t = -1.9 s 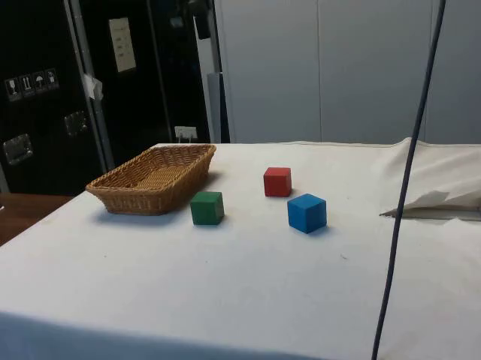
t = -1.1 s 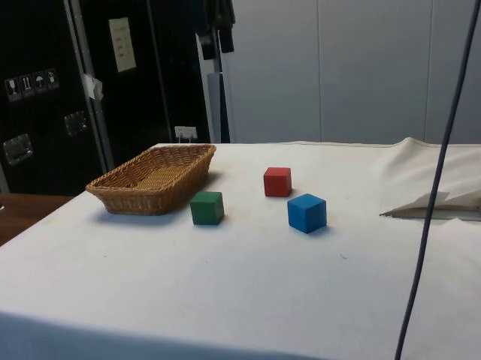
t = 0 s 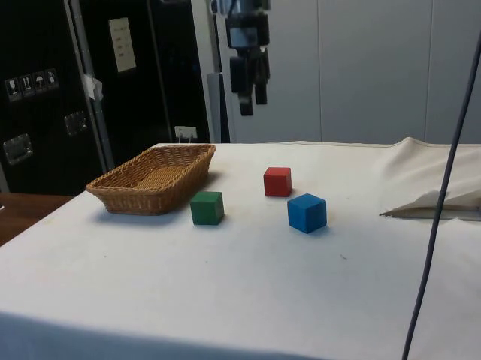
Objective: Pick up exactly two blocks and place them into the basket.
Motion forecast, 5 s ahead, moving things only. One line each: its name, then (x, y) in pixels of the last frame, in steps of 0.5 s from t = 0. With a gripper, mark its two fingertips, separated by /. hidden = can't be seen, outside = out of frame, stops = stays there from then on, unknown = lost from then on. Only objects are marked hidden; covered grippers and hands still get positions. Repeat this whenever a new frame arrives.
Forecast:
red block: (277, 182) (277, 182) (277, 182) (277, 182) (277, 182) (277, 182) (277, 182) (275, 179) (266, 163) (250, 143) (230, 122)
robot gripper: (247, 114)/(262, 103) (260, 135)/(271, 123) (269, 155)/(278, 141) (274, 173)/(283, 157) (274, 184)/(283, 167) (275, 190)/(283, 174) (275, 189)/(282, 176) (274, 186)/(280, 173) (264, 170)/(270, 158) (248, 149)/(255, 139) (228, 127)/(236, 119)

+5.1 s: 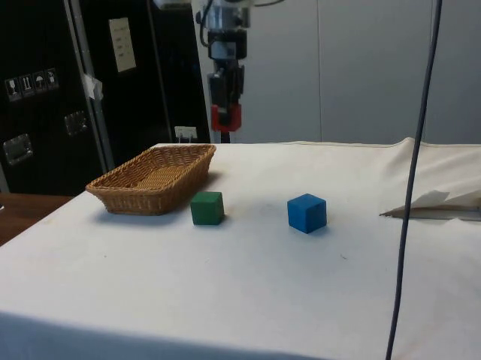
red block: (226, 118) (201, 116) (177, 132) (159, 151) (152, 168) (149, 182) stops
robot gripper: (224, 123)/(232, 115) (198, 121)/(206, 113) (173, 138)/(183, 129) (155, 158)/(165, 147) (147, 176)/(159, 164) (142, 182)/(162, 167) (138, 177)/(160, 162) (132, 157)/(155, 144) (135, 144)/(159, 132) (155, 154)/(176, 140) (176, 183)/(194, 165)

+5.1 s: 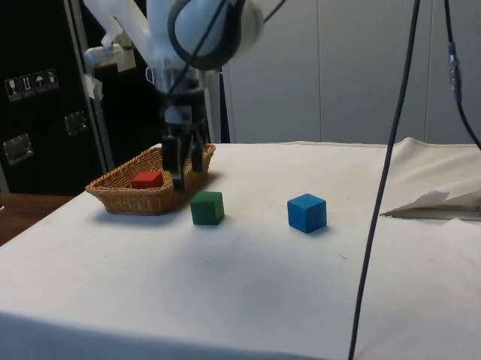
green block: (207, 208) (207, 208) (207, 208) (207, 207) (205, 201) (200, 173) (193, 142) (185, 118) (182, 118) (183, 132) (184, 146)
robot gripper: (180, 189)/(198, 170) (193, 202)/(209, 182) (198, 209)/(209, 191) (201, 213)/(209, 198) (199, 206)/(208, 192) (193, 178)/(204, 166) (188, 147)/(198, 136) (179, 121)/(190, 112) (176, 122)/(188, 113) (177, 136)/(189, 126) (178, 150)/(190, 140)

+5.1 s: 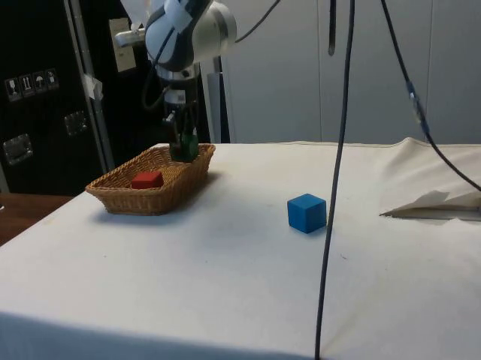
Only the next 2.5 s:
green block: (184, 148) (184, 156) (184, 163) stops
robot gripper: (178, 153)/(190, 142) (177, 156)/(192, 144) (175, 159)/(194, 145) (175, 148)/(193, 134) (179, 127)/(197, 116) (187, 108)/(205, 98)

